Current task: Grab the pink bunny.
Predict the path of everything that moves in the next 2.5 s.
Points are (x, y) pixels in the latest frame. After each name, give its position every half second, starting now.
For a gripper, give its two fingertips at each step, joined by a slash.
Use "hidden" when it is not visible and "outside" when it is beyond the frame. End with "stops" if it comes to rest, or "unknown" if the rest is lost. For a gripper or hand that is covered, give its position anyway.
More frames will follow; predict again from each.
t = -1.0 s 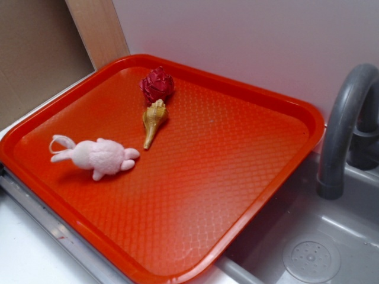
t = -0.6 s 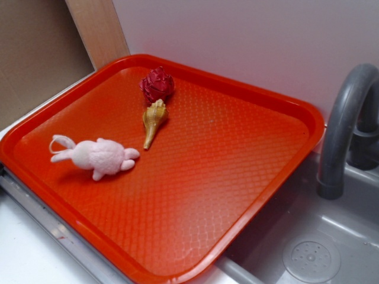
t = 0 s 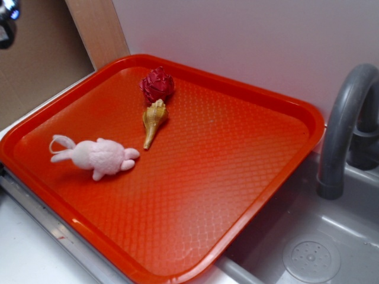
pink plush bunny: (98, 157) (98, 157) (98, 157) (90, 147) (82, 138) (75, 130)
robot's right gripper: (18, 15)/(15, 35) (71, 63)/(55, 88) (96, 126)/(78, 154) (99, 152)/(89, 182) (101, 161)/(98, 184) (67, 101)/(75, 119)

